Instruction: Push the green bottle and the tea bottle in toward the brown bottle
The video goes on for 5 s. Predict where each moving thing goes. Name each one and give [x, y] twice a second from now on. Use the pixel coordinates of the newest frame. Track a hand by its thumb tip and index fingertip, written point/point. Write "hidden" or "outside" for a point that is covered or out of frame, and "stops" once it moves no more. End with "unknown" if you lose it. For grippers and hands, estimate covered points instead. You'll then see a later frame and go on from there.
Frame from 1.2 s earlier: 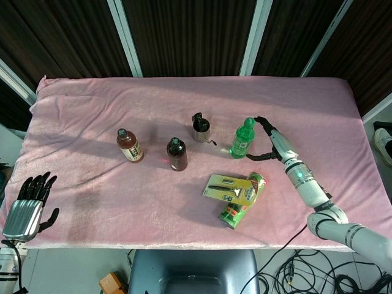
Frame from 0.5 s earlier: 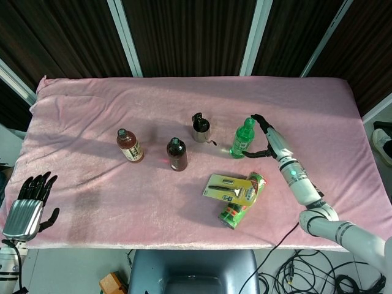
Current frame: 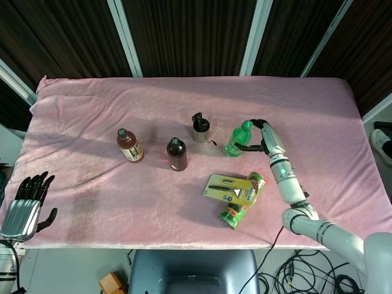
green plastic bottle: [239, 139] [224, 146] [204, 152] [202, 149] [201, 149] [202, 144] [202, 140] [200, 144] [199, 147] stops
left robot hand: [56, 209]/[54, 176] [56, 209]/[55, 176] [55, 208]/[52, 176] [53, 208]/[51, 176] [54, 208]/[52, 175] [54, 208]/[51, 176] [55, 208]/[53, 175] [56, 208]/[55, 175] [60, 205]/[59, 172] [85, 185]/[82, 152] [123, 156]/[116, 123]
right robot hand: [235, 144]/[249, 121] [220, 153]/[230, 128] [199, 159]/[208, 133] [197, 155]/[206, 131] [196, 156]/[204, 131] [198, 155]/[206, 123] [199, 156]/[208, 121] [203, 160]/[207, 124] [222, 168]/[223, 129] [268, 188]/[270, 149] [321, 213]/[327, 176]

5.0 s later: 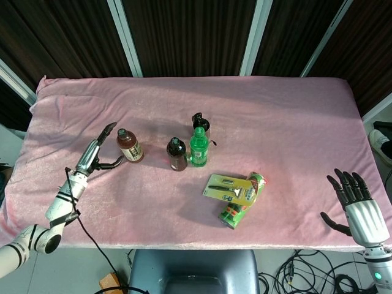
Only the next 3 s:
tea bottle with cream label: [130, 146] [131, 146] [133, 150] [141, 159] [152, 163] [154, 159] [153, 159]
left robot hand: [123, 156]/[116, 123] [132, 150]/[128, 123] [137, 153]/[137, 135] [146, 163]/[147, 145] [158, 168]/[159, 149] [159, 162]/[160, 145] [157, 163]/[156, 136]
right robot hand: [321, 213]/[327, 176] [320, 217]/[325, 179] [319, 219]/[323, 181] [316, 220]/[319, 183] stops

